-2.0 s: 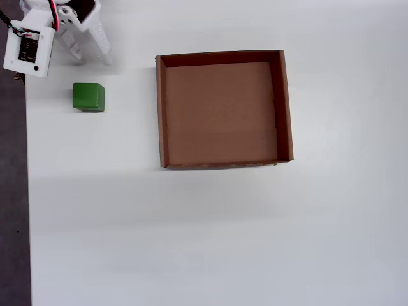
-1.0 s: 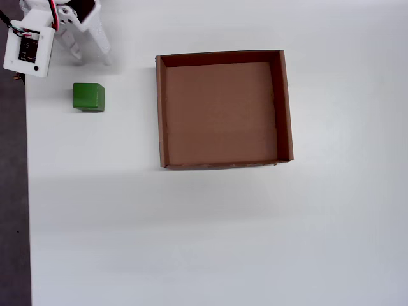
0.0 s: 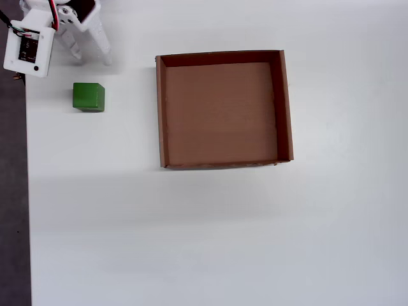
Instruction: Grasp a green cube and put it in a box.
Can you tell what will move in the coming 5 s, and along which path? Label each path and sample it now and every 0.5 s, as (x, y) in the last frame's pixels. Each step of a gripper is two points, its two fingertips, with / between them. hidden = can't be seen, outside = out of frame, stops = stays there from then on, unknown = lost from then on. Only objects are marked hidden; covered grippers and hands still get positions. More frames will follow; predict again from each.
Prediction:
green cube: (89, 97) (89, 97) (89, 97) (89, 97) (89, 97) (89, 97) (89, 97) (87, 97) (95, 92) (130, 85) (171, 76)
gripper: (75, 51)/(86, 58) (77, 52)/(88, 58) (69, 70)/(82, 77) (65, 90)/(88, 99) (62, 103)/(85, 111) (67, 112)/(91, 119) (71, 105)/(88, 110) (71, 105)/(79, 107) (78, 101)/(86, 103) (120, 107)/(129, 105) (173, 99)/(182, 95)

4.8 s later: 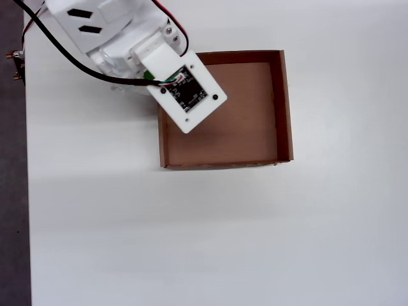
green cube: (163, 73) (182, 81) (189, 88) (189, 91) stops
gripper: (155, 101)/(163, 97) (183, 99)/(190, 94) (192, 96)/(199, 91) (192, 100)/(199, 95) (192, 100)/(199, 96) (186, 105)/(197, 98) (101, 88)/(116, 88) (64, 45)/(76, 50) (69, 49)/(80, 54) stops

